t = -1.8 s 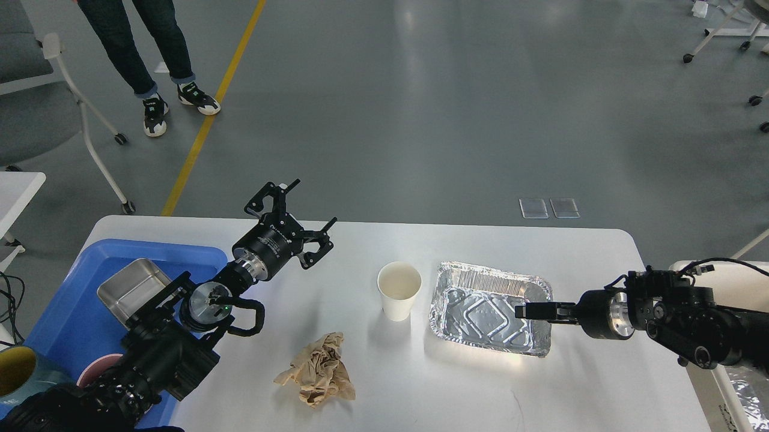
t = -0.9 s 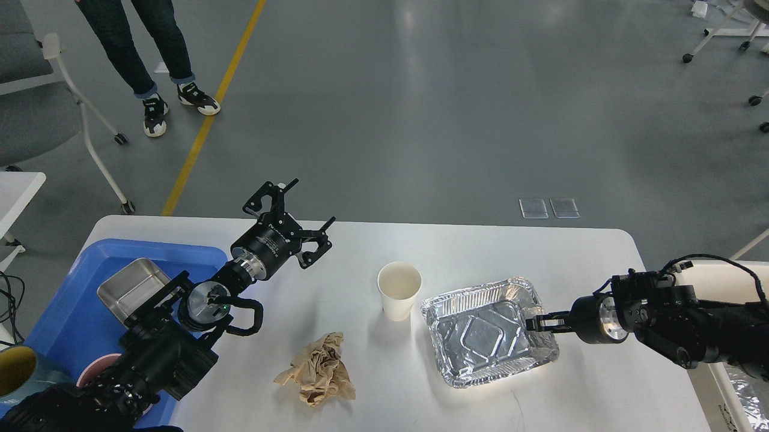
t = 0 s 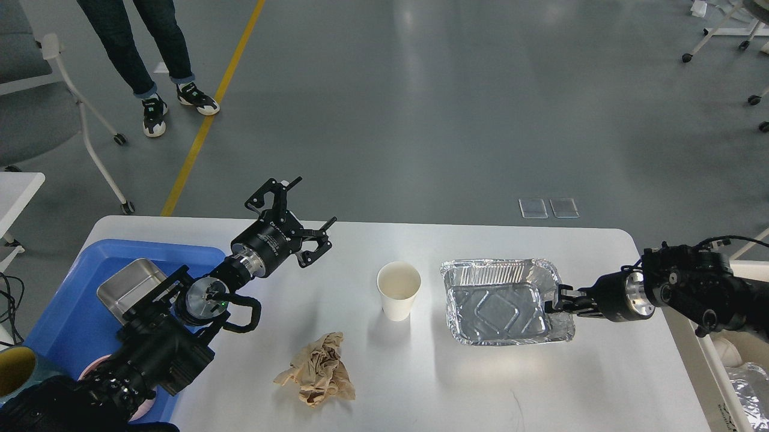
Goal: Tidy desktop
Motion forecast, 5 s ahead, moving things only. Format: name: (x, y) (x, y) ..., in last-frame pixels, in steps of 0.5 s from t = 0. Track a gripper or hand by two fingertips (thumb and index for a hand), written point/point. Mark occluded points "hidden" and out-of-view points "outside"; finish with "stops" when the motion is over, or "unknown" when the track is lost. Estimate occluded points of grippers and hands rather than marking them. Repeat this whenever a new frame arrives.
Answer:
aluminum foil tray: (506, 302) (499, 265) (481, 245) (498, 242) (503, 238) (500, 238) (499, 238) (494, 234) (493, 232) stops
robot's left gripper: (305, 181)/(335, 217) (305, 183)/(335, 220) (298, 178)/(327, 215) (242, 142)/(278, 177) (264, 151)/(273, 192) (270, 165)/(268, 203) (288, 194)/(280, 233) (230, 229)/(200, 255) (69, 224)/(34, 249) outside (174, 186)/(133, 206)
robot's right gripper: (542, 308)/(542, 308) (536, 278)/(536, 278) (515, 254)/(515, 254) (535, 249)/(535, 249) (539, 250)/(539, 250) (536, 249)/(536, 249) (534, 248)/(534, 248) (529, 244)/(529, 244) (528, 241)/(528, 241) stops

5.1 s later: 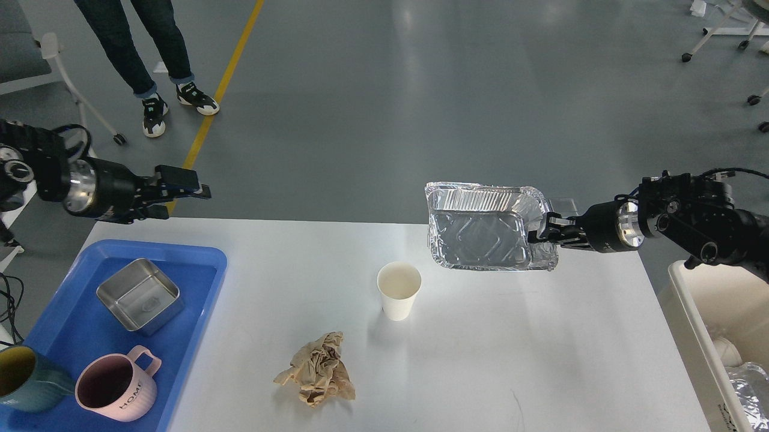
aluminum foil tray: (490, 227) (491, 228) (492, 229) (494, 228) (493, 228) (493, 228) (487, 230) (472, 234) (460, 245) stops
white paper cup: (399, 290) (399, 290) (399, 290) (399, 290) (384, 292) (345, 277) (301, 215) (297, 105) (433, 153) (462, 189) (450, 209)
robot's left gripper: (209, 191)/(170, 209) (343, 226)/(304, 237) (394, 259)/(353, 266) (403, 276)/(364, 282) (370, 288)/(370, 288) (361, 277)/(361, 277) (231, 242)/(231, 242) (285, 103)/(285, 103) (425, 150)/(425, 150) (447, 191)/(447, 191) (438, 206)/(438, 206)
robot's right gripper: (526, 237)/(526, 237) (527, 240)/(527, 240) (528, 240)/(528, 240) (528, 238)/(528, 238) (528, 238)/(528, 238) (528, 237)/(528, 237) (527, 239)/(527, 239) (507, 244)/(507, 244) (493, 253)/(493, 253) stops

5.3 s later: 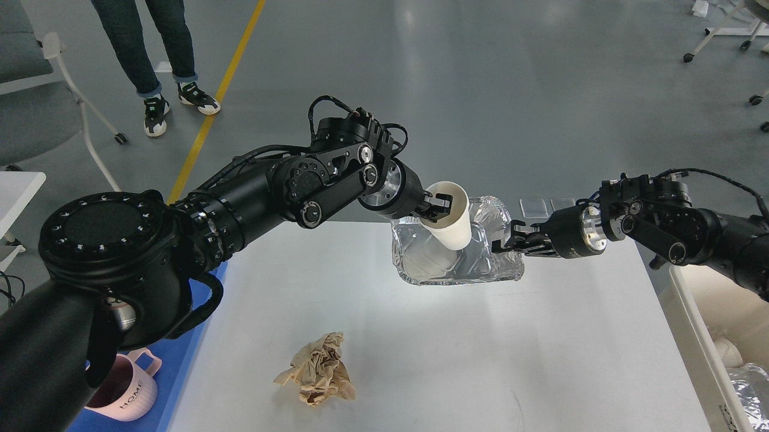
aluminum foil tray: (457, 241) (457, 239) (462, 238) (465, 238) (464, 239) (465, 236) (466, 235) (466, 230) (466, 223) (472, 219) (480, 217)
white paper cup: (447, 215) (447, 220) (471, 223) (487, 225) (490, 231) (493, 233) (494, 234) (494, 229) (495, 223) (500, 220) (509, 220)
robot's left gripper: (434, 212)/(434, 212) (451, 212)/(413, 210) (464, 197)/(416, 200) (448, 173)/(407, 195) (413, 172)/(387, 204) (393, 125)/(378, 167) (263, 158)/(259, 198) (61, 186)/(43, 228) outside (85, 179)/(41, 209) (292, 267)/(251, 271)
robot's right gripper: (489, 248)/(489, 248) (490, 245)/(490, 245) (495, 244)/(495, 244) (501, 242)/(501, 242) (501, 241)/(501, 241) (503, 241)/(503, 241) (505, 240)/(505, 240) (504, 231)/(504, 231) (504, 225)/(504, 225) (510, 222)/(510, 222) (518, 222)/(518, 222)

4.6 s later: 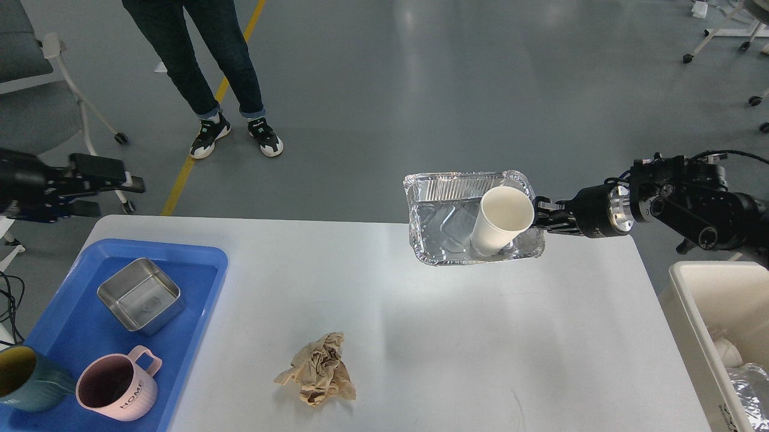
aluminum foil tray: (473, 218) (482, 217) (484, 220) (488, 220) (488, 219) (491, 217) (491, 218) (491, 218) (491, 214) (490, 212) (477, 210)
white paper cup: (501, 220) (511, 220) (511, 221) (516, 222) (517, 221) (520, 220) (519, 220) (519, 219) (519, 215) (518, 213) (505, 211)
crumpled brown paper: (317, 371) (317, 371) (317, 371) (317, 371) (315, 371) (321, 361) (245, 269) (252, 140) (372, 105) (441, 152) (447, 187)
robot's left gripper: (145, 184)/(101, 206) (295, 281)/(253, 283) (310, 323)/(266, 324) (331, 334)/(296, 334) (317, 346)/(303, 345) (312, 325)/(312, 325) (233, 264)/(233, 264) (220, 78)/(220, 78) (383, 62)/(382, 62) (424, 127)/(423, 127) (436, 156)/(435, 156)
robot's right gripper: (511, 222)/(511, 222) (520, 222)/(520, 222) (521, 223)/(521, 223) (526, 224)/(526, 224) (528, 223)/(528, 223) (530, 222)/(530, 222) (532, 222)/(532, 222) (530, 221)/(530, 221) (532, 219)/(532, 219) (528, 215)/(528, 215) (512, 215)/(512, 215)

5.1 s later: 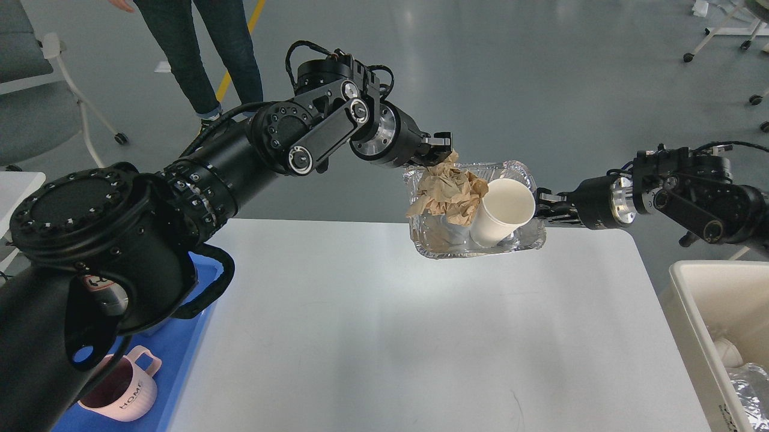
aluminum foil tray: (475, 210) (473, 210) (479, 213) (501, 213) (553, 187) (643, 174) (709, 205) (761, 233) (765, 254) (768, 276) (759, 313)
white paper cup: (502, 211) (500, 211) (506, 214) (530, 216) (582, 196) (670, 198) (735, 247) hidden hidden hidden hidden
crumpled brown paper: (448, 192) (440, 205) (444, 214) (468, 212) (521, 182) (613, 165) (690, 196) (746, 221) hidden hidden hidden
human hand on the left: (133, 0)/(132, 11) outside outside (164, 11)/(161, 31) (169, 27)/(169, 43) (172, 36)/(170, 50) (200, 26)/(198, 40) (215, 18)/(214, 32) stops
human hand on the right: outside outside outside (258, 5)/(262, 14) (260, 4)/(264, 14) (272, 8)/(274, 20) (300, 15)/(300, 29) (316, 21)/(315, 35) stops
robot's left gripper: (435, 160)/(434, 160) (457, 161)/(407, 169) (461, 141)/(417, 166) (412, 41)/(398, 97) (292, 14)/(323, 67) (257, 62)/(292, 106) (253, 79)/(287, 121) stops
robot's right gripper: (512, 213)/(512, 213) (511, 213)/(511, 213) (517, 215)/(517, 215) (531, 224)/(531, 224) (571, 198)/(571, 198) (697, 194)/(697, 194) outside outside outside outside outside

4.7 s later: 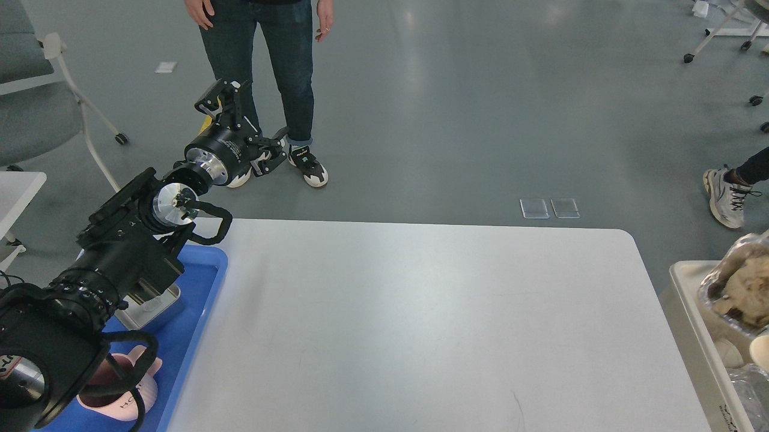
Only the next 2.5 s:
aluminum foil tray: (761, 296) (757, 323) (754, 349) (752, 364) hidden hidden
human hand on the left: (214, 14)/(211, 28) (211, 16)/(209, 30) (207, 18)/(206, 32) (199, 21)/(199, 35) (185, 24)/(188, 37) (162, 29)/(167, 41)
human hand on the right: (320, 25)/(317, 40) (317, 23)/(316, 37) (314, 21)/(314, 35) (305, 19)/(307, 32) (289, 16)/(293, 29) (266, 17)/(270, 30)
robot's left gripper: (254, 84)/(286, 127) (254, 84)/(286, 127) (228, 62)/(262, 107) (230, 60)/(265, 105) (257, 113)/(291, 152) (247, 153)/(280, 189)
robot's right gripper: outside outside outside (642, 5)/(608, 53) (548, 37)/(508, 76) (534, 138)/(504, 171)

